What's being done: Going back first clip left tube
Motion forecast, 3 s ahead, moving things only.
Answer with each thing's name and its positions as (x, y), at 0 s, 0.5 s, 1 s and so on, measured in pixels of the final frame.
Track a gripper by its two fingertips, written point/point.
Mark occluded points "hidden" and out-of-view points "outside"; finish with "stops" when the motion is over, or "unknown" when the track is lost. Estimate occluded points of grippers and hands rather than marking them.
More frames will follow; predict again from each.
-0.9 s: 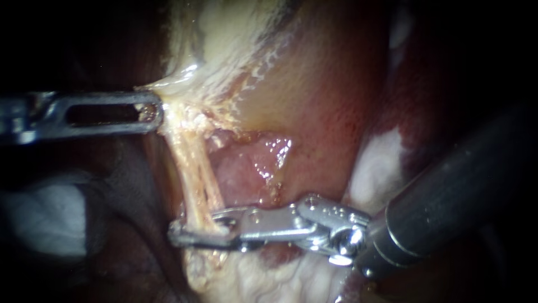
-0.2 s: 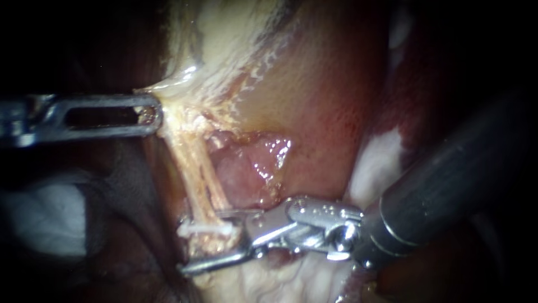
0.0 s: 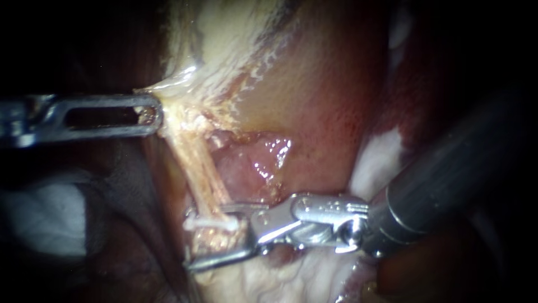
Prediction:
white surgical clip: (211, 223) (208, 227) (206, 229) (207, 230) (208, 231) (233, 242) (248, 248)
pale gallbladder with tubes: (215, 87) (215, 87) (214, 88) (214, 88) (215, 88) (240, 90) (255, 91)
left gripper: (162, 118)/(158, 110) (162, 118)/(158, 110) (161, 117)/(157, 110) (162, 116)/(158, 109) (164, 117)/(160, 109) (214, 132)/(210, 123) (244, 141)/(240, 130)
right gripper: (187, 215)/(186, 267) (211, 205)/(210, 260) (228, 202)/(230, 260) (253, 199)/(260, 258) (344, 152)/(357, 221) (348, 148)/(360, 218) (351, 146)/(361, 215)

